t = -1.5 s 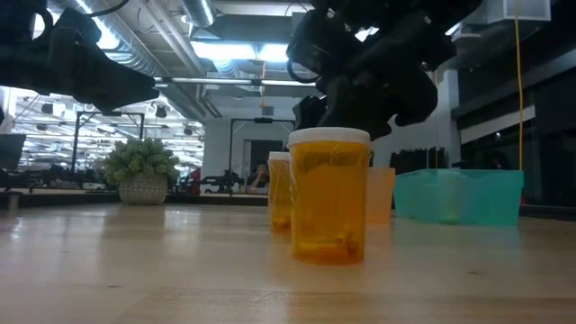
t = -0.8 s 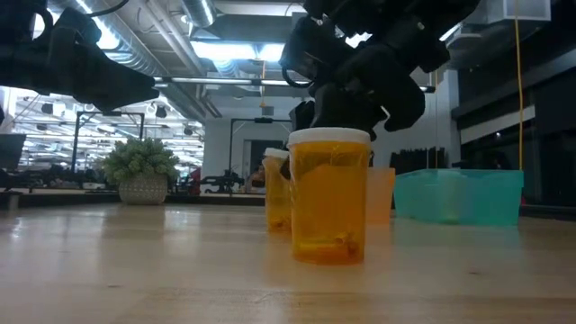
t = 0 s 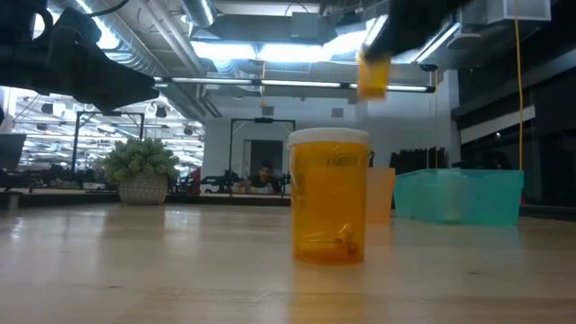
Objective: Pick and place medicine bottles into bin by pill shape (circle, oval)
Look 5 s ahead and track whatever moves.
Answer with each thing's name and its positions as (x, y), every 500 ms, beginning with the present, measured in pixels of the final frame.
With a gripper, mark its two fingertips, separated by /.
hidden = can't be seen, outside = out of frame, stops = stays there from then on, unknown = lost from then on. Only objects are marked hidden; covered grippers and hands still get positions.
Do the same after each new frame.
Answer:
amber pill bottle with white cap: (328, 195) (328, 195) (328, 195) (328, 195) (328, 195) (328, 195) (328, 195) (330, 195) (320, 195) (333, 183) (347, 171)
robot's right gripper: outside/(375, 1) (370, 89)/(374, 96) (359, 128)/(365, 131) (350, 123)/(358, 127) (328, 39)/(332, 59) outside/(404, 50) (441, 61)/(363, 96) (401, 16)/(307, 79) (372, 15)/(299, 65) outside/(299, 4) outside

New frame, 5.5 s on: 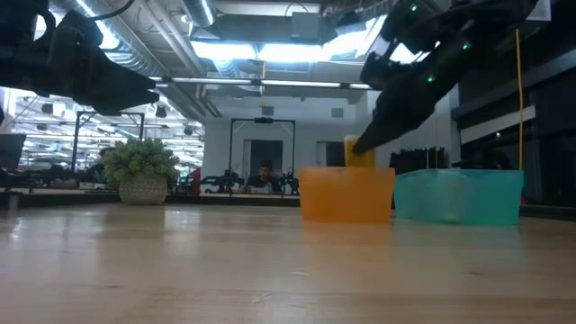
robot's left gripper: (159, 97)/(154, 85) (159, 97)/(154, 85) (159, 97)/(154, 85) (159, 97)/(154, 85) (159, 95)/(152, 83) (159, 94)/(151, 83) (159, 94)/(151, 83) (159, 94)/(150, 82) (163, 101)/(159, 91) (165, 112)/(166, 102) (165, 117)/(165, 106)
robot's right gripper: (371, 96)/(371, 102) (362, 122)/(363, 128) (358, 106)/(360, 115) (337, 38)/(345, 60) outside outside outside/(472, 34) (495, 24)/(472, 51) (477, 39)/(464, 61) stops

